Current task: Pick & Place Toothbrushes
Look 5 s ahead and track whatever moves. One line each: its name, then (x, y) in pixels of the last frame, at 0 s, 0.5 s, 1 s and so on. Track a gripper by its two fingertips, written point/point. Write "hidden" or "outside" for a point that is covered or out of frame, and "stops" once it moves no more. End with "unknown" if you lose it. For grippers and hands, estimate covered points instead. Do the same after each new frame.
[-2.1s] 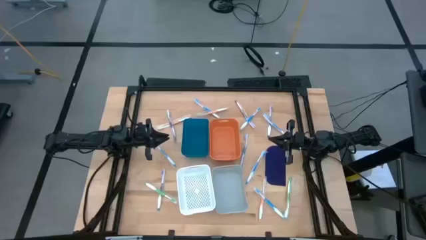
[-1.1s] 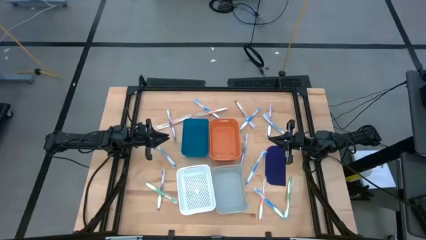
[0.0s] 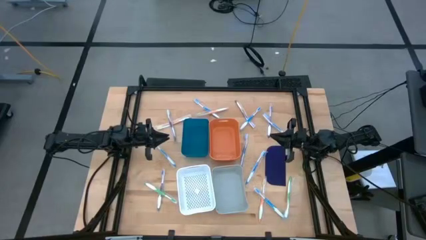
robot's left gripper: (170, 136)/(170, 138) (167, 124)/(167, 126) stops
robot's right gripper: (271, 134)/(271, 134) (289, 115)/(289, 115) (278, 108)/(278, 108) (281, 117)/(281, 116) (281, 122)/(284, 119) (280, 127)/(287, 120) (278, 131)/(285, 124) (278, 132)/(284, 126) (280, 130)/(283, 127) (283, 127)/(283, 127) (275, 125)/(278, 122)

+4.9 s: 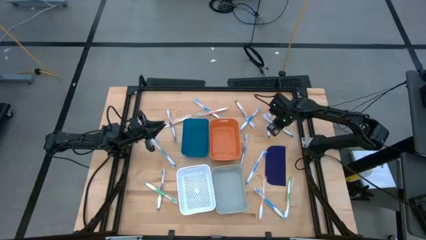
blue and white toothbrush: (278, 125) (278, 125) (277, 126) (272, 121) (264, 112) (257, 106) (257, 108) (247, 116) (227, 123) (217, 125) (215, 124)
robot's left gripper: (166, 122)/(166, 124) (166, 122)/(166, 124) (166, 122)/(166, 124) (165, 121)/(165, 123) (162, 118)/(162, 120) (162, 119)/(162, 120) (162, 118)/(162, 120) (163, 116)/(163, 119) (184, 114)/(185, 122) (204, 115)/(205, 124) (214, 116)/(215, 124)
robot's right gripper: (275, 125)/(277, 123) (276, 130)/(281, 125) (280, 132)/(280, 132) (281, 126)/(281, 126) (274, 115)/(275, 114) (252, 110)/(252, 109) (255, 112)/(255, 111) (241, 122)/(241, 121) (223, 126)/(223, 126) (214, 130)/(214, 130) (213, 129)/(212, 128)

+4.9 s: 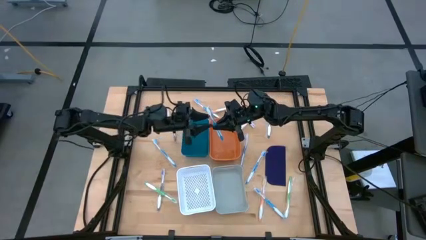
blue and white toothbrush: (215, 123) (214, 125) (215, 125) (206, 121) (195, 123) (186, 129) (188, 127) (190, 135) (189, 134) (190, 133) (192, 132)
robot's left gripper: (212, 116)/(213, 125) (219, 116)/(219, 124) (219, 119)/(219, 119) (216, 112)/(217, 112) (199, 115)/(199, 115) (191, 121)/(191, 121) (196, 121)/(196, 121) (197, 133)/(197, 133) (191, 134)/(191, 134) (196, 132)/(196, 132) (201, 128)/(201, 128)
robot's right gripper: (213, 128)/(212, 127) (212, 131)/(212, 130) (213, 132)/(212, 130) (221, 141)/(220, 136) (229, 136)/(229, 132) (230, 133)/(230, 133) (232, 124)/(232, 124) (246, 119)/(246, 119) stops

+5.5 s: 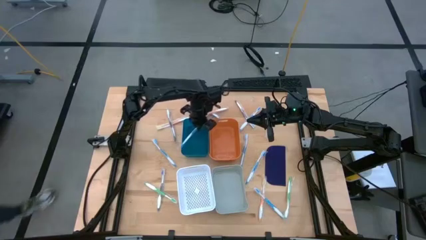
blue and white toothbrush: (194, 131) (192, 137) (192, 137) (193, 139) stops
robot's left gripper: (197, 131)/(198, 131) (197, 136)/(197, 136) (197, 136)/(199, 136) (198, 135)/(200, 137) (191, 134)/(195, 137) (194, 125)/(198, 129) (197, 104)/(200, 108) (177, 112)/(177, 112) (165, 129)/(165, 129) (161, 144)/(163, 144) (158, 152)/(165, 148)

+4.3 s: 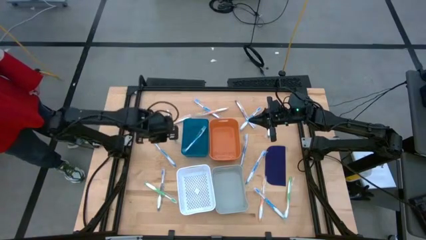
blue and white toothbrush: (164, 153) (164, 153) (164, 153) (163, 152) (160, 150) (157, 149) (159, 139) (166, 125) (178, 117) (182, 119) (187, 122)
robot's left gripper: (166, 141)/(166, 141) (160, 148)/(164, 147) (157, 152)/(166, 146) (161, 156)/(168, 150) (162, 153)/(163, 152) (158, 148)/(158, 148) (157, 135)/(157, 135) (170, 120)/(170, 120) (184, 115)/(185, 115) (184, 117)/(184, 117) (190, 119)/(190, 119)

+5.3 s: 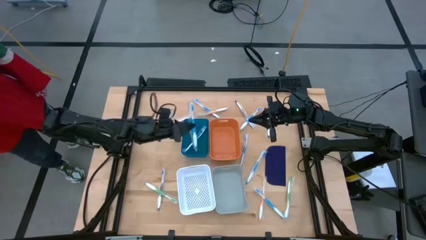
blue and white toothbrush: (194, 127) (194, 130) (192, 133) (191, 137) stops
robot's left gripper: (197, 124)/(197, 124) (196, 128)/(196, 128) (195, 132)/(195, 132) (194, 135)/(194, 135) (194, 135)/(194, 135) (194, 136)/(194, 136) (194, 135)/(194, 135) (192, 136)/(196, 136) (191, 132)/(197, 131) (188, 134)/(192, 134) (192, 121)/(192, 121)

